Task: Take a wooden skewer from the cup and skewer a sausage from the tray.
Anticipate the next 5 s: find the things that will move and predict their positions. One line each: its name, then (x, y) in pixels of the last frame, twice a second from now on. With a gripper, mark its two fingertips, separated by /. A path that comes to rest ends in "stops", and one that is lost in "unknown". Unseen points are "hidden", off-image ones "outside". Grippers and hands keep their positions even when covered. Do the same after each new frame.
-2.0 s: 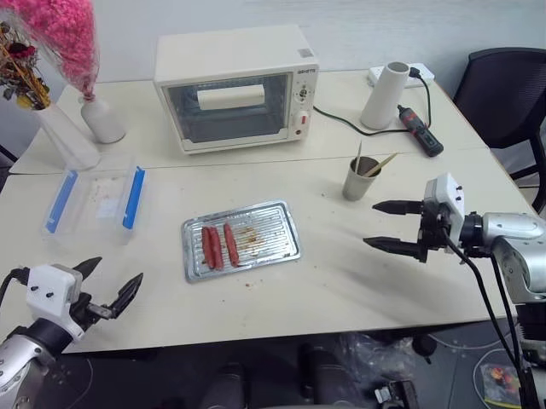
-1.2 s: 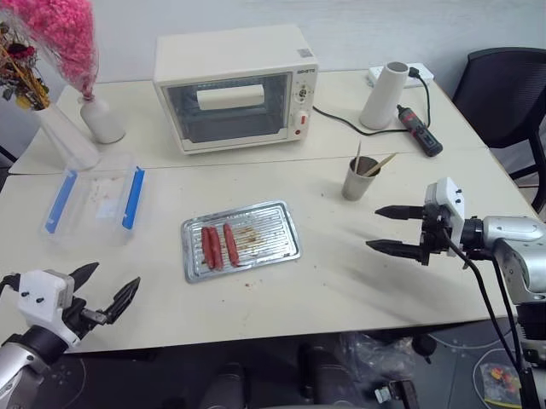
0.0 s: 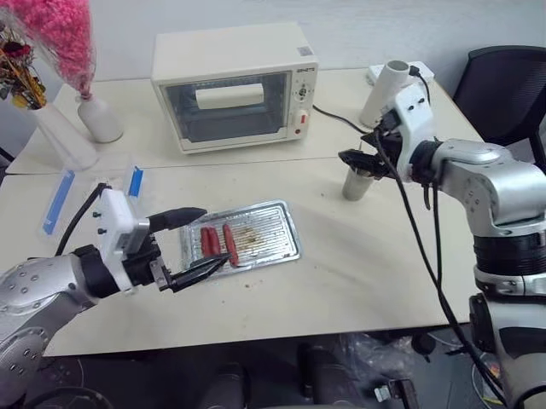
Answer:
wooden skewer: (357, 167) hidden hidden (370, 159) (298, 133) (276, 162) (272, 155) (268, 151) (263, 149) (259, 145) (245, 145)
left gripper: (206, 211)/(231, 255) (210, 205)/(236, 245) (213, 199)/(240, 238) (220, 194)/(247, 234) (229, 170)/(260, 206) (219, 155)/(259, 181) (233, 159)/(262, 178) (247, 158)/(262, 168) (255, 152)/(270, 161) (254, 150)/(262, 153) (235, 158)/(241, 161)
right gripper: (360, 138)/(338, 154) (359, 144)/(344, 156) (356, 149)/(349, 158) (369, 130)/(366, 133) (305, 92)/(301, 95) (288, 131)/(285, 133) (284, 126)/(280, 127) (281, 121)/(278, 122) (278, 117)/(275, 117) (275, 115)/(271, 115) (275, 140)/(262, 123)

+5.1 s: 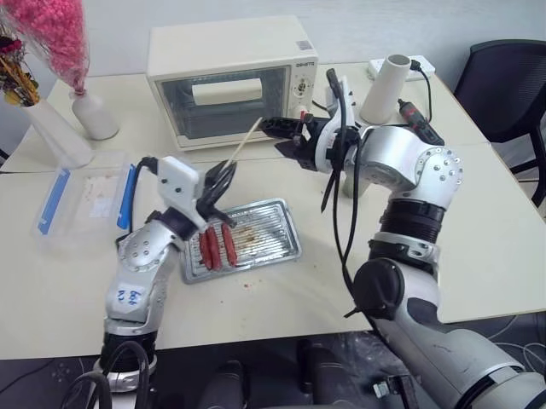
wooden skewer: (241, 146) (183, 179) (141, 201) (140, 202) (139, 198) (142, 199) (146, 192) (148, 190) (150, 190) (178, 214) (213, 242)
red sausage: (229, 245) (230, 245) (230, 245) (229, 245) (228, 245) (225, 246) (229, 245) (230, 243) (229, 242) (273, 231) (299, 233)
left gripper: (230, 160)/(236, 163) (173, 192)/(178, 195) (132, 214)/(138, 217) (130, 215)/(137, 218) (129, 212)/(135, 215) (131, 212)/(138, 216) (133, 206)/(140, 210) (135, 205)/(142, 208) (136, 204)/(143, 208) (165, 220)/(172, 226) (190, 246)/(198, 255)
right gripper: (275, 146)/(259, 125) (268, 161)/(262, 169) (246, 222)/(239, 243) (232, 234)/(228, 248) (227, 240)/(224, 251) (227, 248)/(225, 257) (232, 243)/(229, 251) (230, 241)/(228, 248) (226, 239)/(224, 245) (271, 225)/(269, 235) (298, 227)/(296, 240)

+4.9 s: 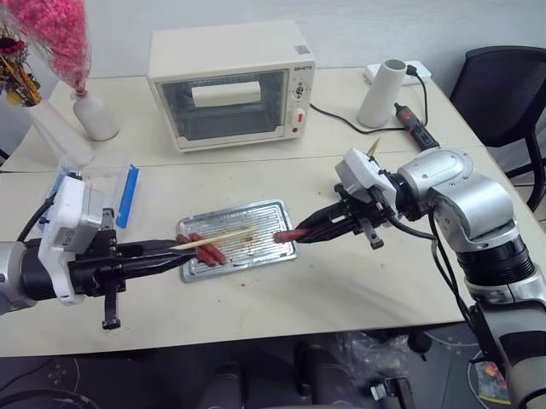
wooden skewer: (212, 239) (218, 251) (226, 246) (230, 246) (227, 246) (231, 243) (226, 242) (218, 237) (220, 235) (224, 233) hidden
left gripper: (189, 244)/(197, 253) (192, 253)/(200, 263) (201, 247)/(209, 256) (204, 246)/(212, 256) (201, 246)/(208, 256) (203, 243)/(211, 254) (201, 241)/(208, 251) (196, 237)/(203, 247) (198, 236)/(204, 246) (199, 234)/(205, 245) (200, 228)/(205, 259)
right gripper: (297, 228)/(295, 241) (301, 223)/(299, 236) (294, 230)/(293, 244) (294, 228)/(292, 242) (296, 229)/(295, 243) (292, 228)/(290, 242) (288, 225)/(286, 239) (291, 223)/(290, 237) stops

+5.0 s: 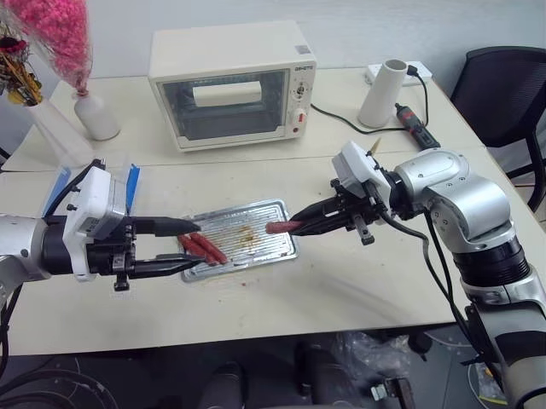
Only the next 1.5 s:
wooden skewer: hidden (280, 300) (293, 313) (300, 323)
red sausage: (292, 226) (292, 224) (297, 217) (302, 206)
left gripper: (200, 228)/(205, 259) (198, 216)/(207, 268) (200, 221)/(210, 254) (200, 220)/(213, 241)
right gripper: (289, 220)/(288, 233) (289, 218)/(288, 232) (296, 211)/(293, 222) (301, 202)/(297, 210)

